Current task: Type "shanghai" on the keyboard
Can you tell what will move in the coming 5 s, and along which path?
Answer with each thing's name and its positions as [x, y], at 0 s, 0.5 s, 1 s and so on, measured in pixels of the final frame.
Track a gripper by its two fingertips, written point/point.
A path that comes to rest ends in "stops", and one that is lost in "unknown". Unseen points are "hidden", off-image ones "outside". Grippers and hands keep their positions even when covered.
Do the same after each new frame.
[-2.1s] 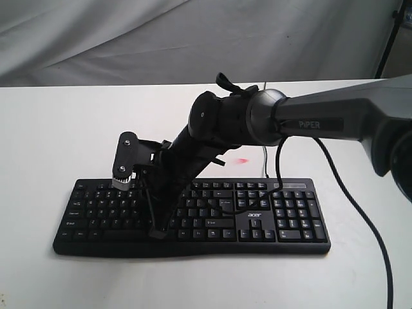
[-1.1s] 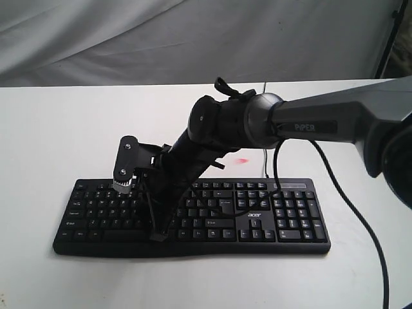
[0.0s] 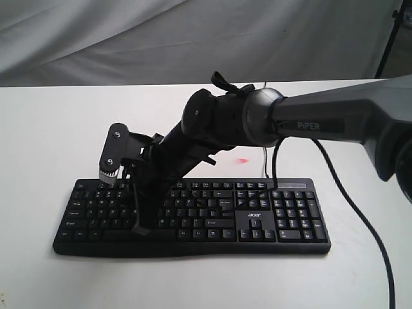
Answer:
robot's right gripper: [127, 204]/[127, 204] [102, 201]/[102, 201] [79, 204]/[79, 204] [83, 209]/[83, 209] [83, 209]/[83, 209] [83, 209]/[83, 209] [85, 213]/[85, 213] [86, 215]/[86, 215] [75, 194]/[75, 194] [79, 190]/[79, 190] [128, 174]/[128, 174]

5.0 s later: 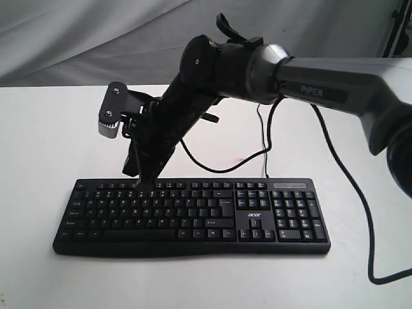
robot's right gripper: [128, 174]/[128, 174] [163, 188]/[163, 188] [162, 198]/[162, 198] [161, 199]/[161, 199] [162, 205]/[162, 205] [162, 204]/[162, 204] [162, 202]/[162, 202] [159, 192]/[159, 192] [151, 154]/[151, 154] [143, 90]/[143, 90] [92, 1]/[92, 1]

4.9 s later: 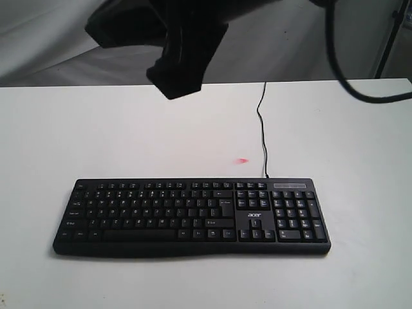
robot's right gripper: [97, 29]/[97, 29] outside outside outside outside outside outside outside outside outside outside

